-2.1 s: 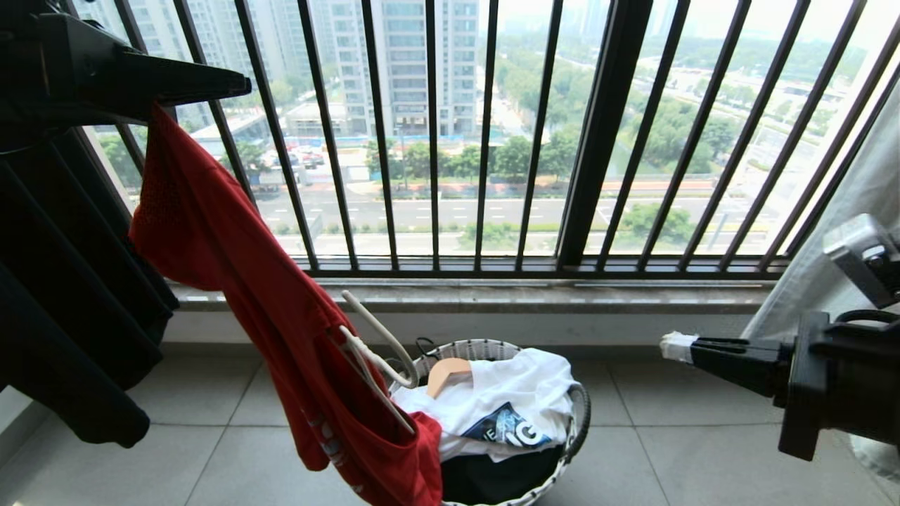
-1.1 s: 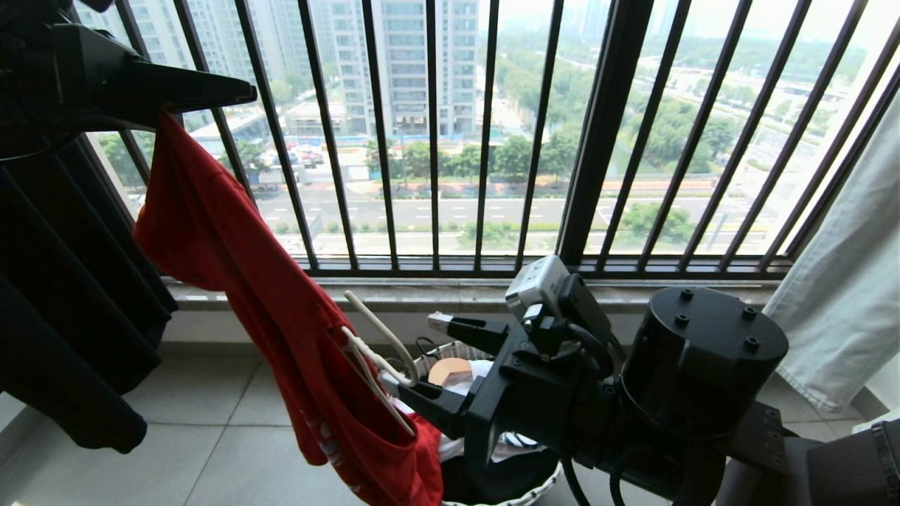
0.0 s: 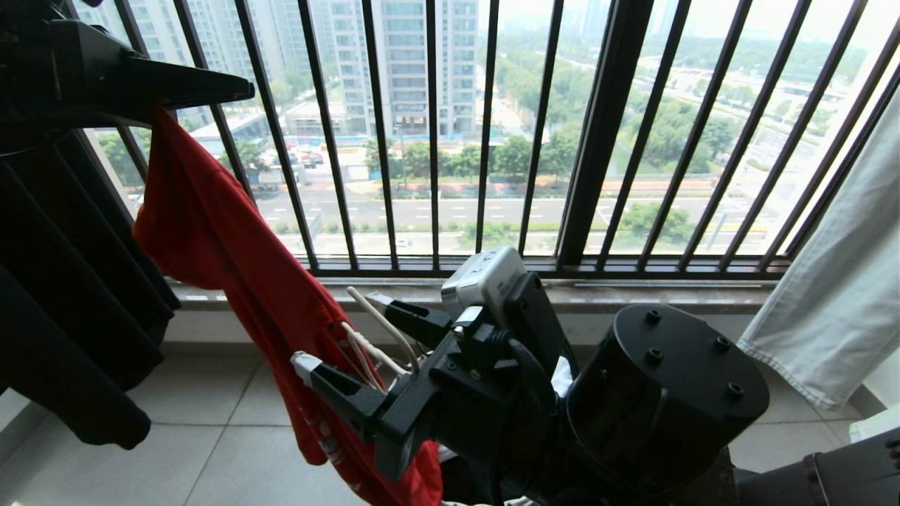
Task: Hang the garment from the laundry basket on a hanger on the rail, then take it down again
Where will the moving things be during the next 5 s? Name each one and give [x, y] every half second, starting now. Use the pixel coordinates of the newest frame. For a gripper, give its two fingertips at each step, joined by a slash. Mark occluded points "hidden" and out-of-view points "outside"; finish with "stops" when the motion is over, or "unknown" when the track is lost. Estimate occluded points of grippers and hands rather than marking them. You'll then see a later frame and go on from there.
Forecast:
red printed T-shirt: [290, 325] [277, 330] [272, 339] [288, 353] [341, 378] [394, 403] [414, 394] [431, 382] [432, 379] [420, 382] [410, 384]
white wire hanger: [352, 364] [333, 355] [327, 353] [337, 343] [379, 318] [421, 293] [445, 272] [468, 269] [466, 271] [444, 278] [433, 267]
robot's left gripper: [247, 88]/[242, 84] [243, 83]/[237, 79] [243, 83]/[235, 76] [254, 90]/[218, 64] [232, 100]/[190, 69] [224, 143]/[187, 121] [220, 175]/[191, 166] [215, 189]/[199, 201] [218, 196]/[203, 210] [299, 222]/[264, 232] [347, 247]/[292, 241]
robot's right gripper: [294, 365]/[365, 304] [311, 350]/[328, 335] [314, 349]/[330, 335] [334, 327]/[345, 317] [406, 245]/[415, 239] [427, 159]/[434, 155] [426, 129]/[433, 126] [427, 88]/[433, 85] [413, 83]/[418, 78] [371, 78]/[378, 73] [382, 39]/[390, 37]

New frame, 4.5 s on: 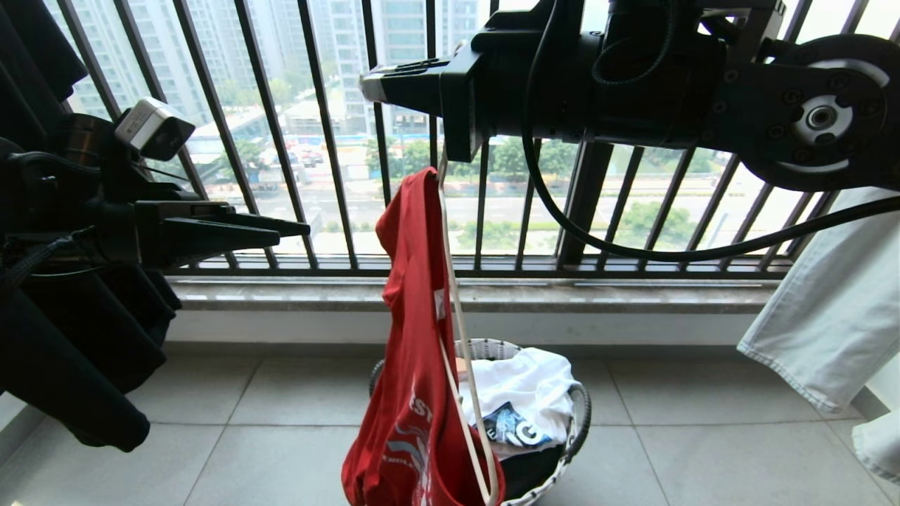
red printed T-shirt: [419, 382] [409, 384] [399, 386] [398, 390] [402, 394] [439, 387] [439, 394] [439, 401] [448, 410] [456, 413] [462, 410]
white wire hanger: [443, 278] [432, 266] [421, 255] [424, 254] [435, 267] [467, 290] [473, 314] [480, 338] [511, 342] [531, 341] [536, 334]
robot's left gripper: [304, 224]/[267, 233] [349, 249]/[292, 244] [332, 249]/[280, 251] [308, 240]/[306, 240] [300, 218]/[299, 219] [267, 232]/[266, 233] [271, 232]/[270, 233] [265, 234]/[263, 235] [273, 238]/[263, 252] [322, 262]/[298, 296] [350, 279]/[320, 325]
robot's right gripper: [369, 77]/[376, 72] [383, 36]/[391, 34] [387, 37]/[396, 36] [395, 34]/[404, 33] [394, 48]/[402, 48] [389, 99]/[393, 95] [403, 158]/[403, 152] [378, 156]/[375, 149] [383, 147]/[376, 138] [384, 99]/[375, 91] [388, 88]/[378, 80]

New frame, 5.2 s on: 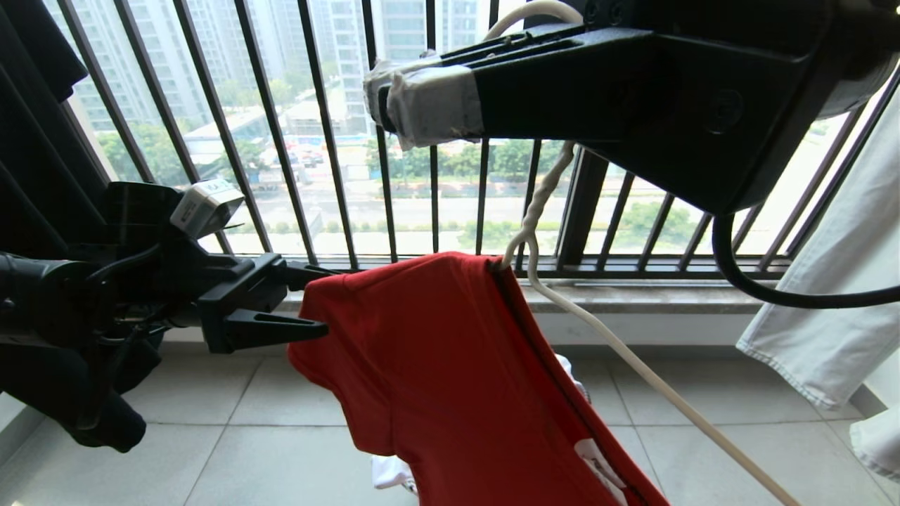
red printed T-shirt: [464, 409] [453, 401] [436, 383] [420, 365] [427, 363] [426, 362] [419, 358] [398, 343] [377, 327] [382, 336] [364, 368]
white wire hanger: [537, 332] [545, 317] [534, 299] [522, 281] [509, 278] [511, 278] [517, 272] [514, 250] [510, 228] [461, 196] [429, 274]
robot's left gripper: [353, 278]/[320, 327] [349, 266]/[310, 320] [343, 255]/[297, 315] [338, 230]/[289, 295] [324, 208]/[281, 267] [318, 205]/[274, 267] [310, 219]/[289, 252] [301, 231]/[297, 238] [300, 231]/[295, 238] [294, 228]/[291, 233] [292, 227]/[289, 232]
robot's right gripper: [392, 78]/[382, 71] [407, 16]/[391, 10] outside outside outside outside outside outside outside [490, 10]/[471, 5] [571, 39]/[546, 30]

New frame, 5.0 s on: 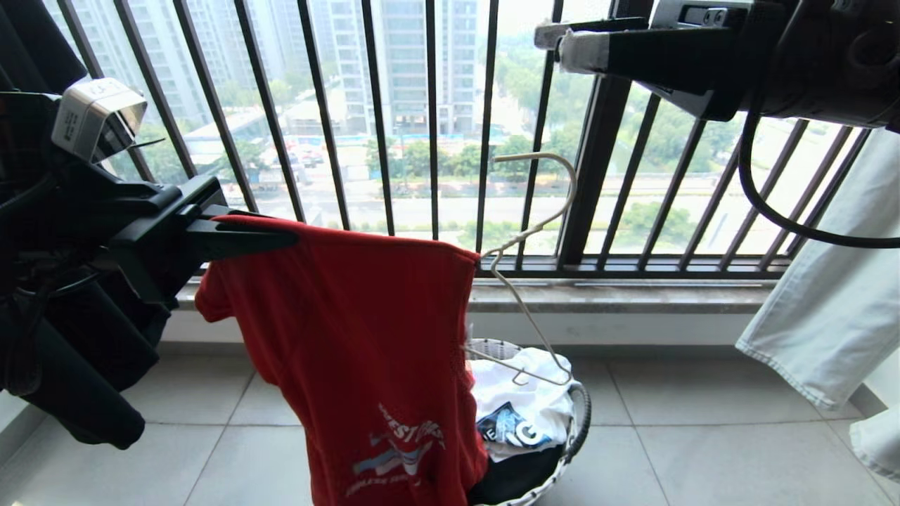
red printed T-shirt: [364, 368] [344, 363] [330, 354] [328, 348] [332, 342] [313, 324] [332, 330] [325, 329] [304, 326] [283, 325] [262, 323]
white wire hanger: [429, 274] [399, 258] [371, 243] [370, 243] [387, 250] [378, 234] [394, 242] [382, 244] [382, 250] [364, 247] [345, 245]
robot's left gripper: [292, 227]/[289, 232] [269, 213]/[266, 218] [245, 202]/[243, 206] [236, 198]/[234, 202] [238, 168]/[233, 168] [219, 128]/[212, 123] [251, 144]/[246, 139] [241, 149]/[236, 145] [216, 137]/[210, 130] [185, 131]/[179, 124] [174, 134]/[168, 127]
robot's right gripper: [571, 39]/[546, 30] [625, 51]/[622, 73] [649, 173]/[650, 173] [598, 240]/[599, 241] [595, 242]/[596, 242] [609, 227]/[610, 227] stops

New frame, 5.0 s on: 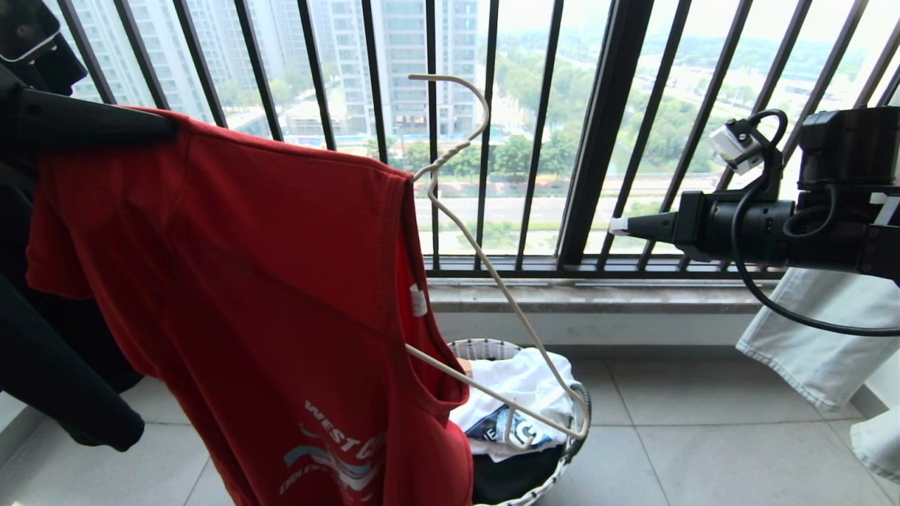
red printed T-shirt: [262, 323] [237, 311] [228, 287] [231, 283] [233, 278] [234, 273] [235, 269] [232, 267] [228, 270] [223, 272] [217, 267]
white wire hanger: [345, 245] [316, 231] [300, 192] [307, 187] [307, 181] [306, 179] [304, 178] [302, 178] [291, 185] [276, 193] [270, 188]
robot's left gripper: [174, 134]/[168, 127] [150, 116]/[144, 109] [134, 79]/[129, 72] [142, 68]/[137, 60] [147, 65]/[142, 57] [140, 56]/[134, 48] [132, 41]/[126, 32] [131, 39]/[125, 30] [120, 34]/[114, 25] [116, 29]/[111, 21] [99, 10]/[93, 1]
robot's right gripper: [615, 225]/[616, 225] [615, 225]/[616, 225] [562, 263]/[562, 263] [491, 306]/[493, 308] [468, 319]/[486, 339] [440, 326]/[467, 351] [418, 346]/[453, 370] [424, 352]/[448, 367] [448, 360]/[449, 360] [449, 376]/[449, 377] [440, 384]/[441, 384]

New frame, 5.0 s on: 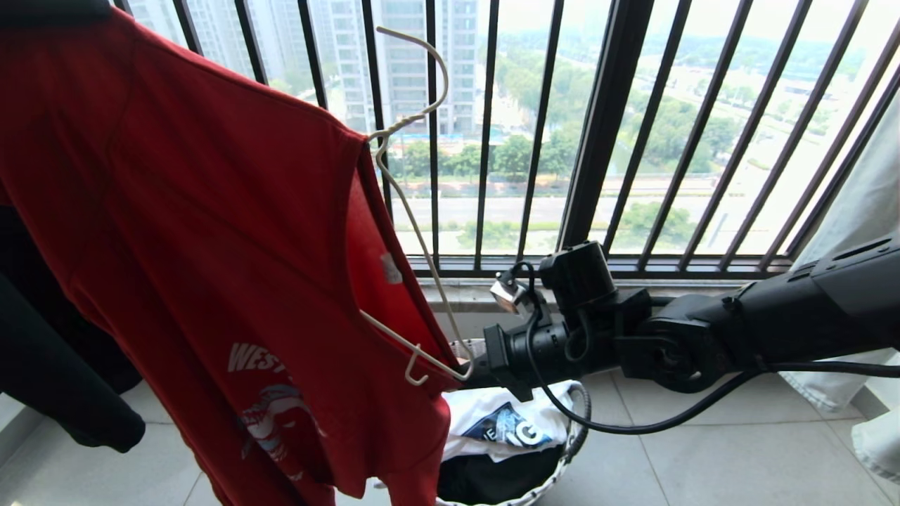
red printed T-shirt: [217, 267] [212, 253] [218, 235] [231, 243] [252, 257] [286, 266] [332, 270] [379, 273] [395, 282] [404, 292] [427, 270]
white wire hanger: [270, 188] [268, 156] [265, 149] [267, 156] [293, 181] [329, 195] [370, 191] [411, 186] [426, 196] [435, 210] [460, 173]
robot's left gripper: [99, 10]/[93, 1] outside outside outside outside [201, 56]/[198, 51] [251, 65]/[251, 62] [259, 61]/[256, 57] [305, 113]/[304, 109] [313, 124]/[312, 121] [333, 99]/[332, 95]
robot's right gripper: [440, 384]/[441, 384] [410, 379]/[411, 380] [418, 363]/[419, 363] [441, 347]/[442, 347] [463, 302]/[464, 303] [481, 249]/[482, 250] [503, 215]/[503, 216] [502, 163]/[503, 164] [504, 151]/[504, 152] [489, 167]/[489, 168] [493, 144]/[494, 145]

